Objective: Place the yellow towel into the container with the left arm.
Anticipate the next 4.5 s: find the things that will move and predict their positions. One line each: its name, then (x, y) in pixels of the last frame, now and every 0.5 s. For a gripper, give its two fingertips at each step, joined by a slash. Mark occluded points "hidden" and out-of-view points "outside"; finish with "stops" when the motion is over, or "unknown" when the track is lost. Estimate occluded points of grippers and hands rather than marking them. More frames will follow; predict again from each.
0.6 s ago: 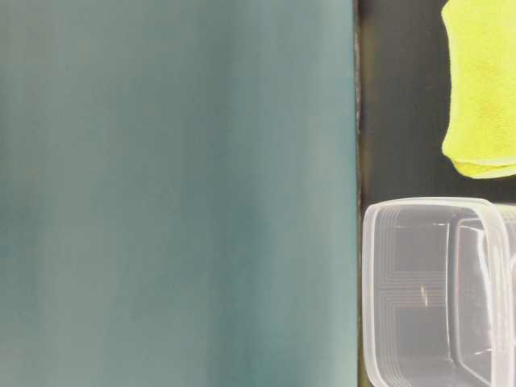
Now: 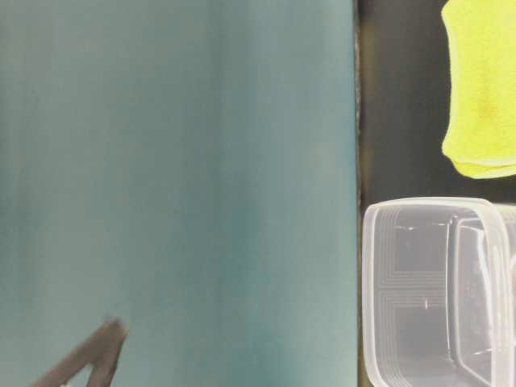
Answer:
yellow towel: (490, 85) (490, 85) (490, 85) (492, 83) (483, 77) (403, 95) (261, 229) (350, 300) (426, 311) (472, 300)
black robot gripper: (123, 325)/(112, 321) (259, 209)/(250, 203) (394, 94)/(388, 86) (477, 53)/(474, 43) (495, 59)/(494, 50) (382, 96)/(380, 90) (236, 244)/(234, 238) (323, 313)/(320, 309) (392, 330)/(380, 320) (412, 338)/(373, 308)

